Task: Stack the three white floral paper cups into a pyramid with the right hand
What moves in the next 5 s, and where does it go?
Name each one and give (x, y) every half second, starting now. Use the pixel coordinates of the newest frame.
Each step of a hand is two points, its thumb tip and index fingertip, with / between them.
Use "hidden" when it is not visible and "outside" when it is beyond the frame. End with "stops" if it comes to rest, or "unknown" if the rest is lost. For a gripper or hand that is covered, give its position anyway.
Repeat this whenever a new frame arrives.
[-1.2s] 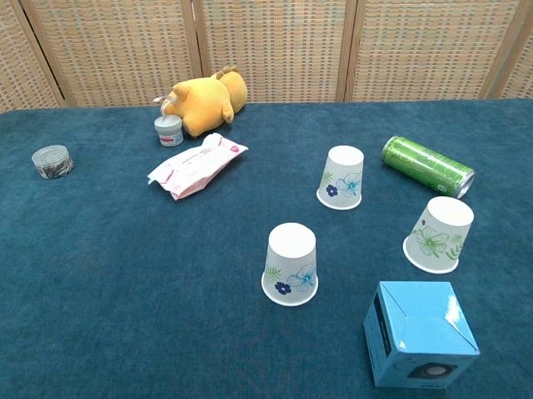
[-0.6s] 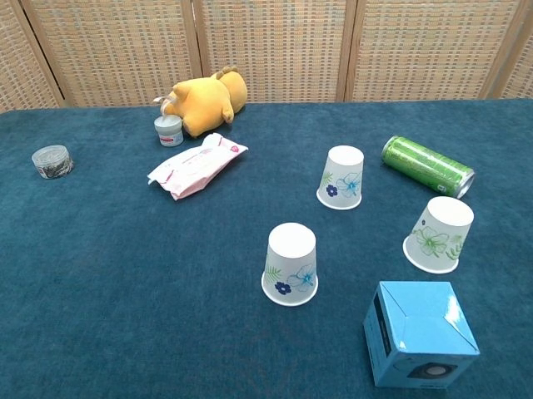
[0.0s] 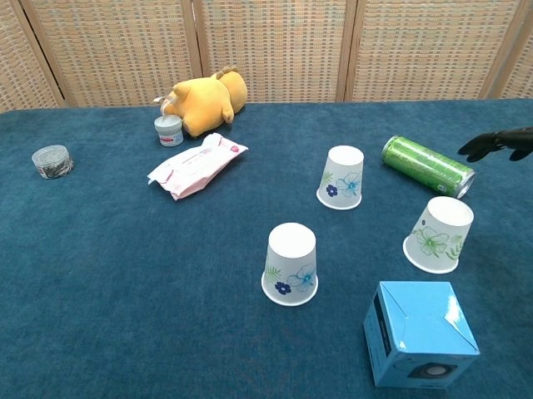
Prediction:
white paper cup with green flowers: (437, 235) (437, 235) (437, 224) (417, 187) (400, 174) (387, 174) stops
white paper cup with blue flowers: (290, 264) (290, 264) (290, 264) (290, 264) (290, 264) (290, 264) (290, 264) (290, 264) (290, 264) (289, 260) (301, 212)
five-fingered robot hand: (531, 243)/(459, 152) (472, 245)/(429, 197) (453, 226)/(426, 193) (429, 187)/(407, 158) (407, 173)/(389, 147) (405, 181)/(374, 142) (391, 212)/(333, 148) (372, 249)/(286, 156) (342, 274)/(274, 205) (323, 274)/(279, 225) (323, 223)/(299, 177)

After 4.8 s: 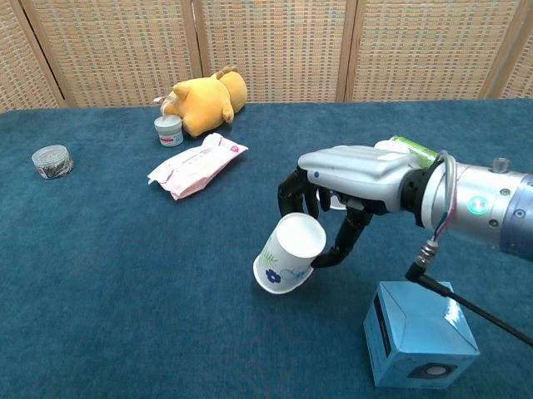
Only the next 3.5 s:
white paper cup with blue flowers: (289, 254) (319, 150) (392, 110) (391, 121) (384, 122) (379, 131) stops
five-fingered robot hand: (312, 264)/(285, 219) (339, 161)/(321, 114) (406, 119)/(398, 78) (406, 131)/(395, 91) (398, 131)/(390, 91) (396, 135)/(375, 95) (413, 122)/(384, 72) outside

